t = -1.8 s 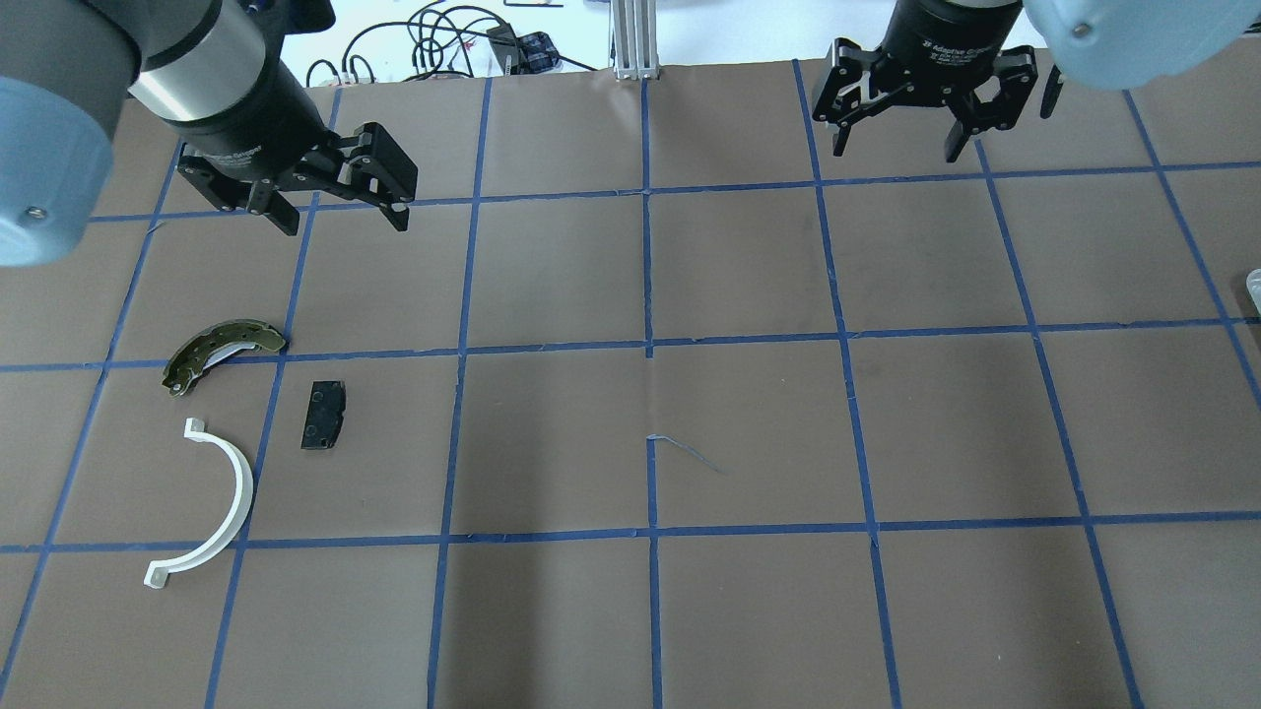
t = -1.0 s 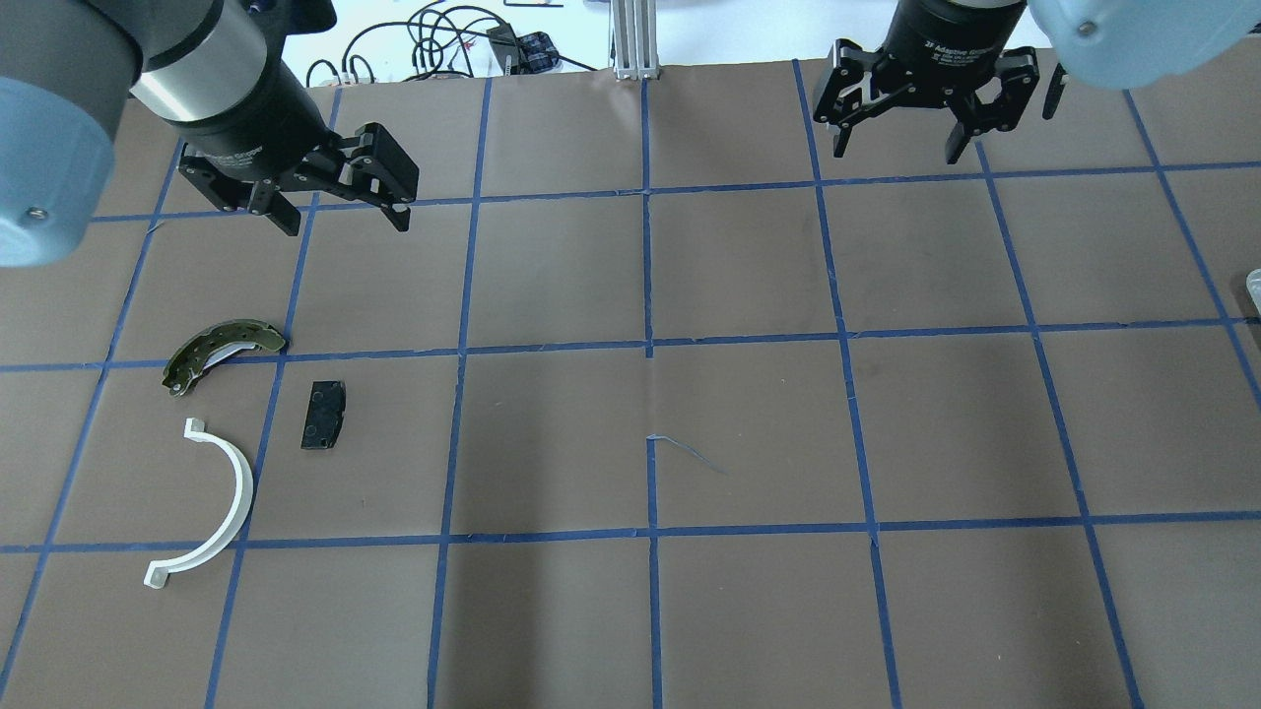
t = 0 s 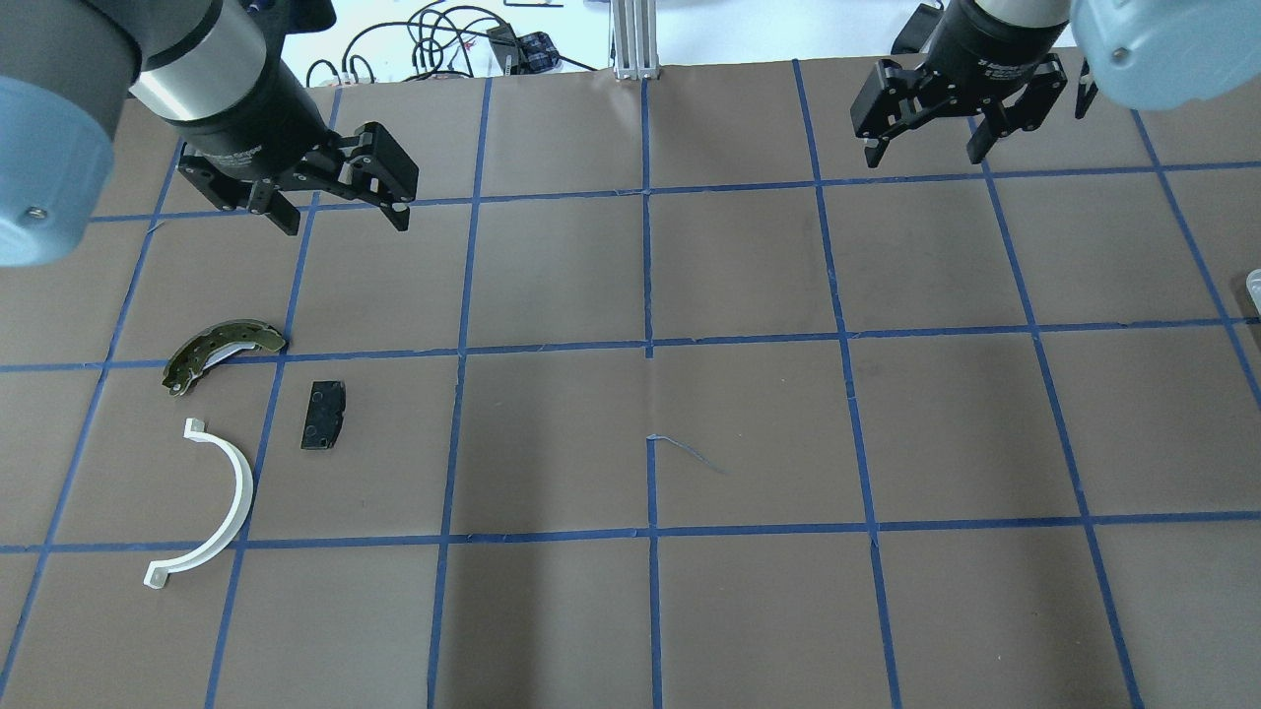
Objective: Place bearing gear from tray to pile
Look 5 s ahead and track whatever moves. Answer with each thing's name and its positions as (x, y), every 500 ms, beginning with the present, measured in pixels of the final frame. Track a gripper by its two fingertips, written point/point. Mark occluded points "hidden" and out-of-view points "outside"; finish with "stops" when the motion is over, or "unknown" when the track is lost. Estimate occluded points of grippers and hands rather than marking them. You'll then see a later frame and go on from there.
robot's right gripper: (876, 159)/(971, 156) (1022, 167)/(1117, 155) (1192, 211)/outside outside outside outside outside outside outside outside outside

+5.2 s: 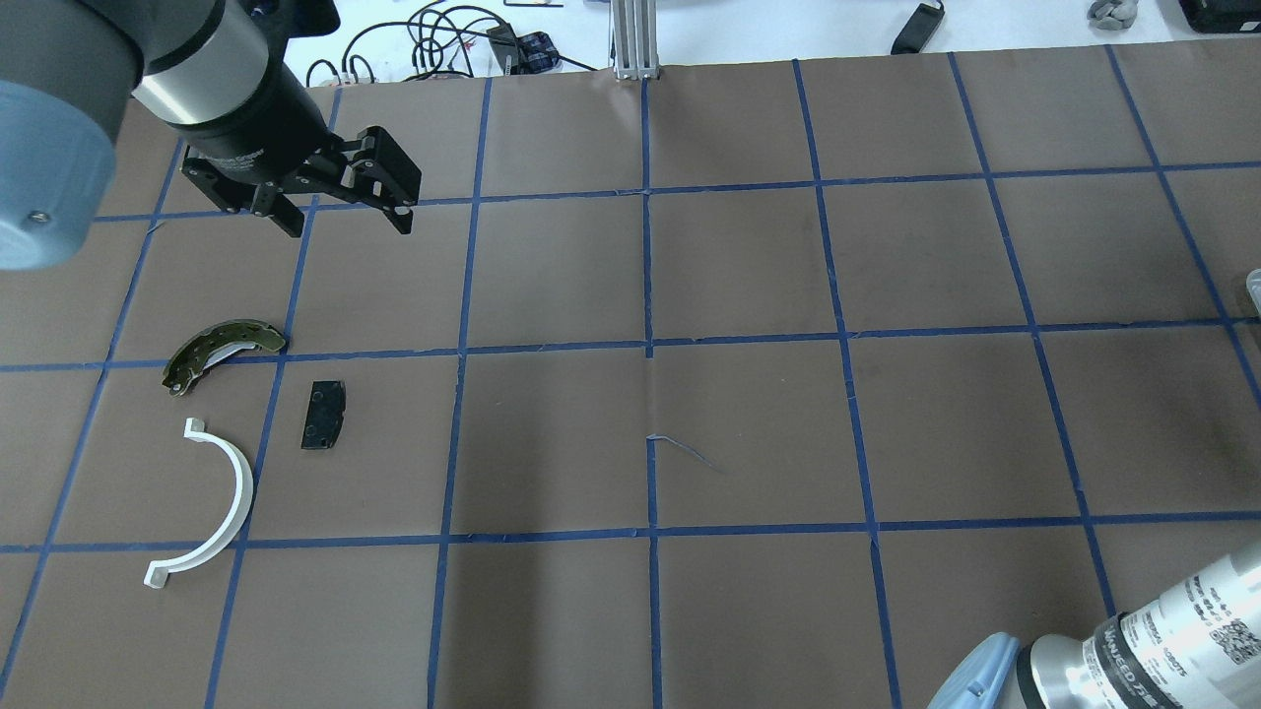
small black bearing gear: hidden hidden hidden hidden hidden hidden hidden hidden hidden (965, 260) (771, 291)
robot's right gripper: outside outside outside outside outside outside outside outside (1171, 251)/(1191, 248) (965, 256)/(986, 256) (735, 288)/(754, 292)

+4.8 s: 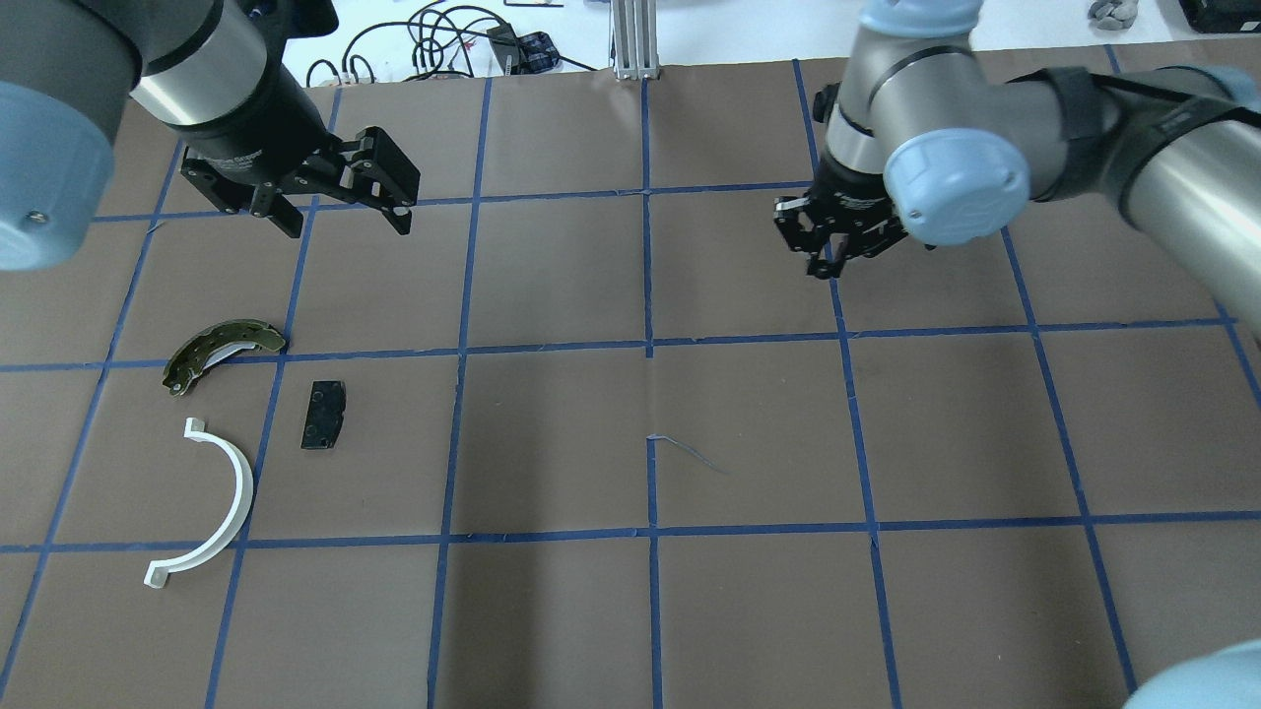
small black bearing gear: (822, 272) (687, 323) (596, 361) (593, 368) (593, 368) (593, 368) (593, 368) (593, 368) (593, 368) (593, 368) (575, 361)
robot's left gripper: (305, 229)/(405, 225) (305, 230)/(404, 226) (305, 230)/(404, 227) (315, 240)/(413, 235) (399, 285)/(489, 276) (511, 368)/(587, 357) (539, 381)/(608, 372) (562, 361)/(630, 361) (564, 365)/(624, 368) (577, 369)/(609, 371) (582, 366)/(599, 367)
robot's right gripper: (818, 269)/(839, 271) (633, 323)/(650, 329) (587, 355)/(617, 368) (614, 320)/(681, 344) (787, 260)/(863, 268) (1071, 241)/(1154, 234) (1255, 298)/outside outside outside outside outside

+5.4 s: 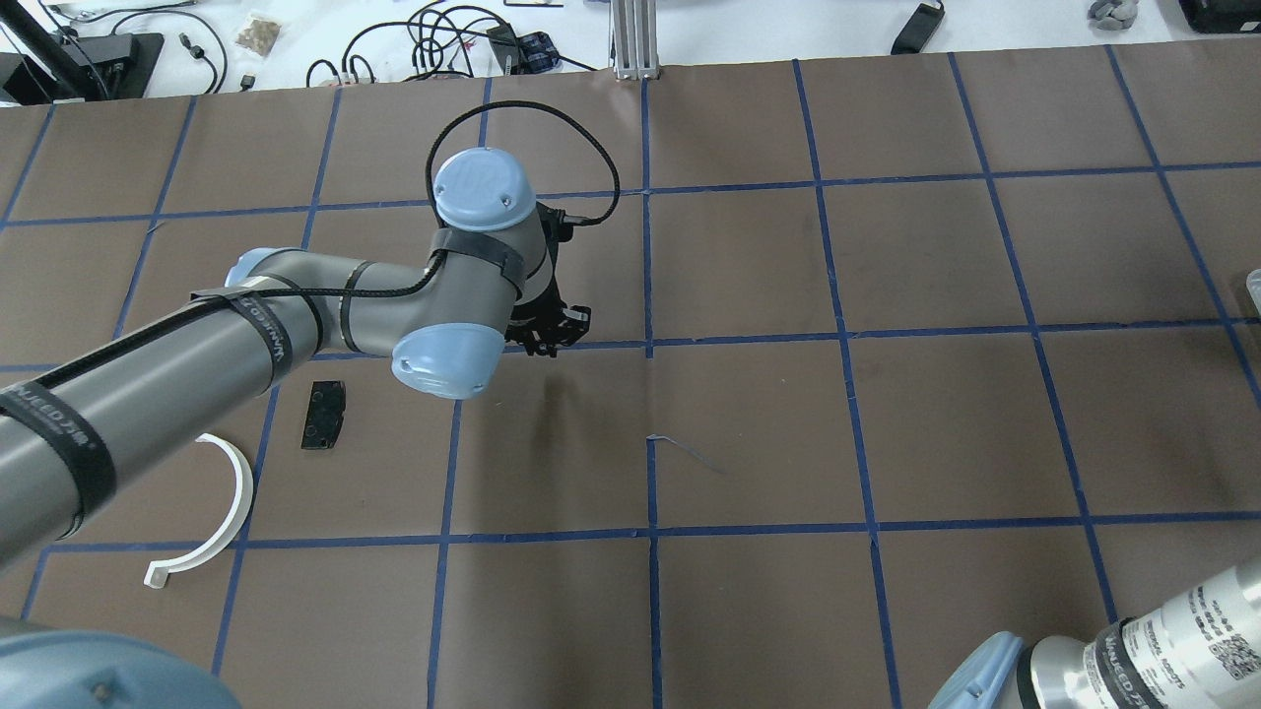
small black bearing gear: (540, 349) (377, 338) (265, 367) (256, 397) (267, 407) (278, 416) stops
small black bearing gear: hidden hidden hidden hidden hidden (1071, 271) (871, 308) (722, 352) (648, 375) (621, 384) (621, 384)
robot's left gripper: (533, 349)/(551, 350) (362, 332)/(382, 334) (262, 368)/(281, 369) (253, 398)/(270, 399) (249, 407)/(281, 409) (228, 361)/(297, 367) (206, 288)/(288, 292) (210, 277)/(308, 276) (256, 300)/(359, 291) (292, 292)/(397, 284) (296, 293)/(401, 284)
robot's right gripper: outside outside outside outside (1241, 310)/(1259, 307) (1068, 270)/(1089, 269) (858, 308)/(879, 310) (693, 353)/(712, 358) (628, 376)/(646, 384) (641, 348)/(687, 365) (778, 265)/(859, 275)

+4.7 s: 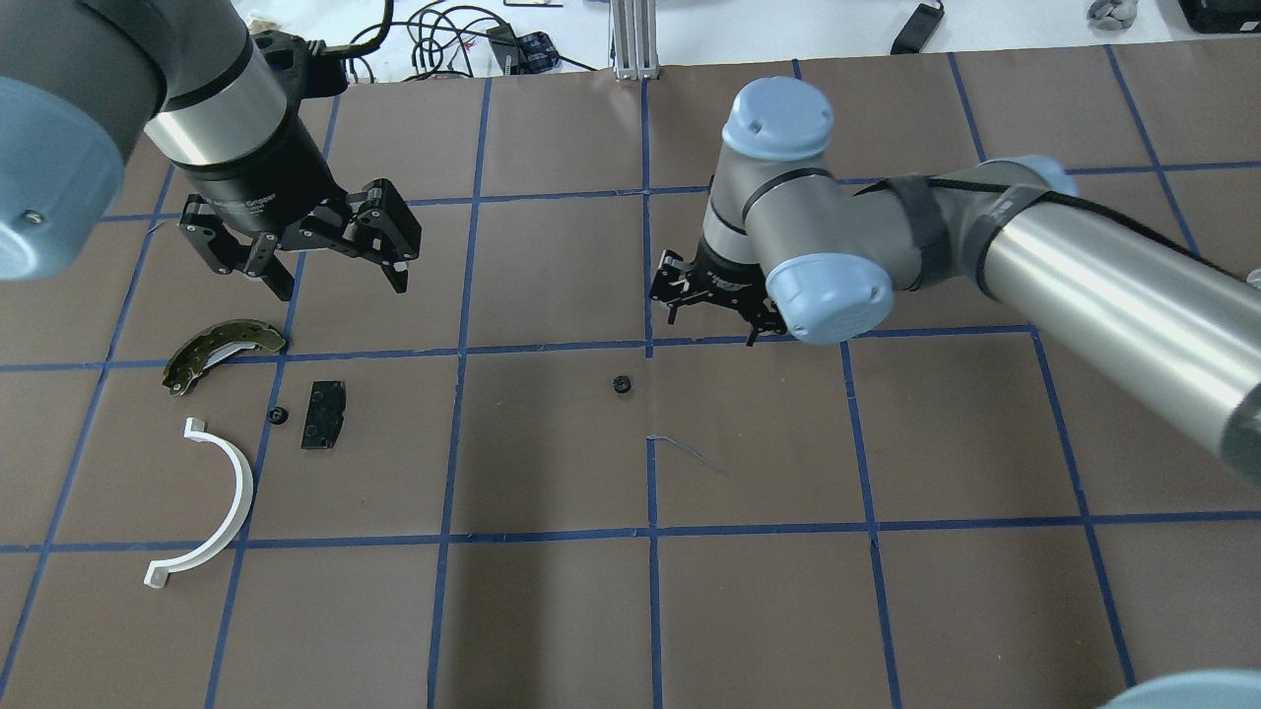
small black bearing gear: (621, 384) (621, 384) (621, 384) (621, 384) (621, 384) (621, 384) (621, 384) (624, 369) (560, 348) (448, 359) (324, 397)
robot's left gripper: (294, 292)/(399, 284) (304, 287)/(406, 278) (440, 294)/(529, 289) (562, 337)/(638, 332) (597, 378)/(666, 375) (595, 378)/(662, 376) (609, 379)/(639, 378) (618, 364)/(634, 364) (562, 338)/(578, 338) (447, 332)/(464, 334) (319, 388)/(335, 390)
robot's right gripper: (677, 320)/(744, 341) (824, 230)/(912, 232) (840, 183)/(949, 167) (879, 193)/(990, 173) (872, 204)/(984, 200) (867, 211)/(976, 210) (868, 222)/(975, 221) (862, 208)/(968, 207) (863, 203)/(969, 201) stops

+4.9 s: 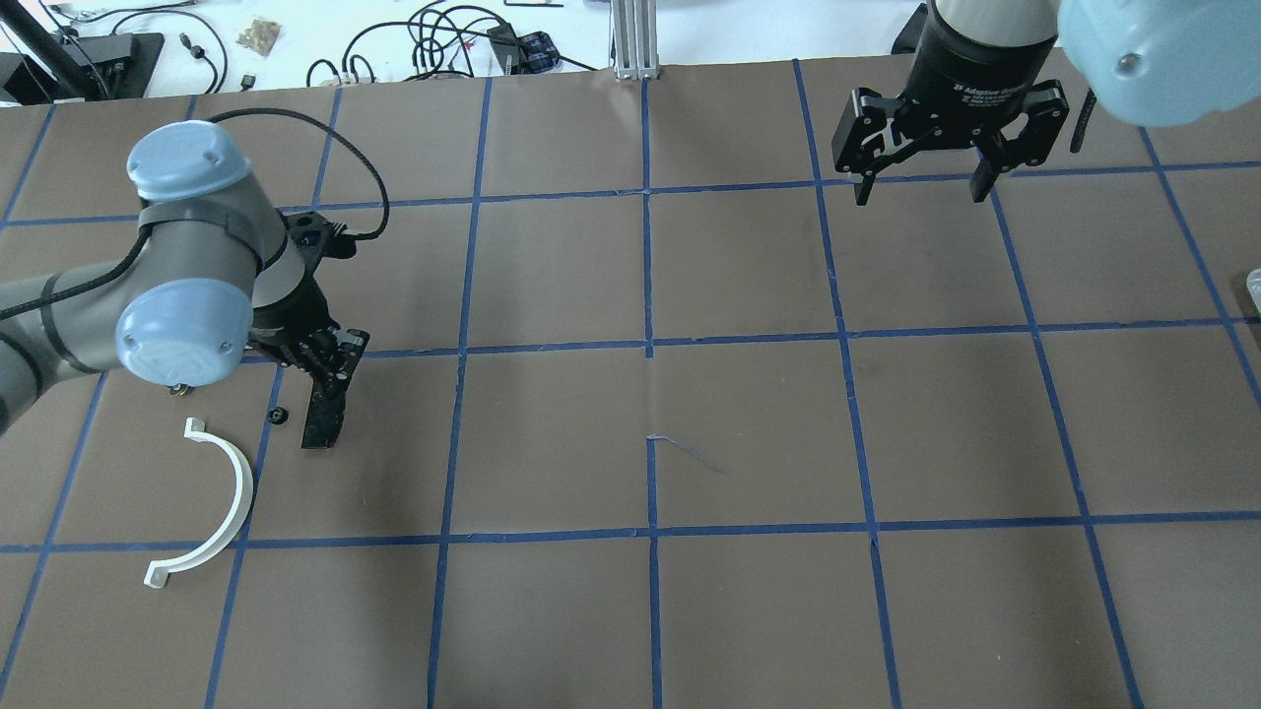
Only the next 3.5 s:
small black bearing gear: (329, 392) (277, 444) stops
robot's left gripper: (330, 381)/(347, 383) (270, 437)/(286, 438) (263, 445)/(279, 446) (244, 428)/(285, 432) (214, 332)/(291, 342) (255, 261)/(351, 268) (307, 269)/(411, 270) (314, 268)/(417, 269)

